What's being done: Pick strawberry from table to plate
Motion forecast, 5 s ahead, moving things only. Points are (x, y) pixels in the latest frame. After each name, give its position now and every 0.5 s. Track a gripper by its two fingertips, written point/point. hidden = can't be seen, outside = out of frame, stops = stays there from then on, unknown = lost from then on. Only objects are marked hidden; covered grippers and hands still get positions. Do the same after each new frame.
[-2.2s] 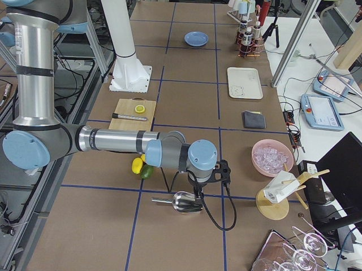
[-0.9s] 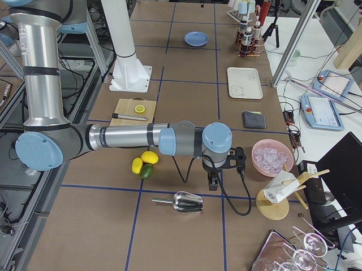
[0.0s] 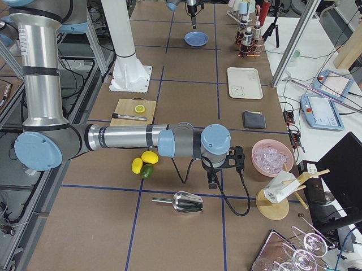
blue plate: (196, 39) (196, 39) (196, 39) (196, 39) (196, 38) (201, 34) (207, 31) (203, 52) (198, 68) (194, 74) (191, 80)
robot's left gripper: (193, 26)/(193, 29) (194, 31)/(195, 34) (194, 32)/(194, 35) (193, 34)/(193, 36) (193, 35)/(193, 35) (194, 27)/(194, 27) (204, 26)/(204, 26) (200, 45)/(200, 45) (187, 66)/(187, 67) (184, 68)/(185, 69) (189, 56)/(194, 59)
robot's right gripper: (210, 162)/(211, 183) (210, 162)/(212, 183) (211, 162)/(212, 183) (211, 161)/(212, 182) (210, 161)/(211, 182) (210, 161)/(211, 182) (211, 160)/(212, 181) (212, 159)/(213, 180) (212, 159)/(213, 180) (212, 158)/(213, 179) (211, 151)/(212, 170)

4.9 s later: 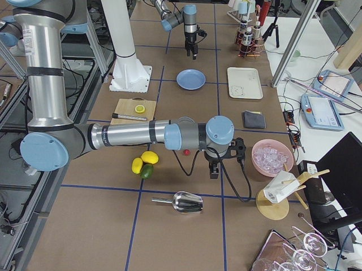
red strawberry: (186, 152) (186, 152) (186, 152) (186, 152) (186, 152) (186, 152) (186, 152) (186, 152) (190, 134) (193, 103) (194, 83)
robot's left gripper: (188, 57)/(193, 60) (197, 44)/(201, 48) (206, 30)/(210, 35) (208, 28)/(211, 32) (208, 28)/(211, 33) (208, 28)/(211, 33) (208, 28)/(211, 33) (208, 28)/(211, 33) (209, 26)/(212, 31) (210, 22)/(212, 28) (212, 16)/(211, 22)
robot's right gripper: (211, 153)/(212, 173) (209, 139)/(209, 156) (200, 133)/(200, 148) (190, 141)/(190, 155) (188, 144)/(188, 156) (187, 147)/(188, 156) (187, 148)/(187, 156) (187, 149)/(187, 155) (190, 134)/(190, 139) (198, 98)/(198, 102) (193, 79)/(193, 82)

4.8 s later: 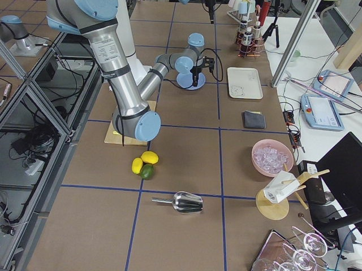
robot's left gripper: (211, 18)/(211, 25) (212, 13)/(211, 20) (212, 12)/(212, 19) (213, 11)/(212, 18) (213, 12)/(212, 19) (213, 4)/(211, 10) outside/(209, 2) outside/(207, 1) outside/(207, 1) outside/(205, 1) outside
robot's right gripper: (195, 83)/(195, 87) (191, 78)/(191, 81) (190, 79)/(190, 82) (190, 77)/(190, 83) (196, 67)/(196, 77) (204, 76)/(204, 87) (209, 107)/(212, 121) (195, 154)/(199, 171) (189, 177)/(193, 197) stops

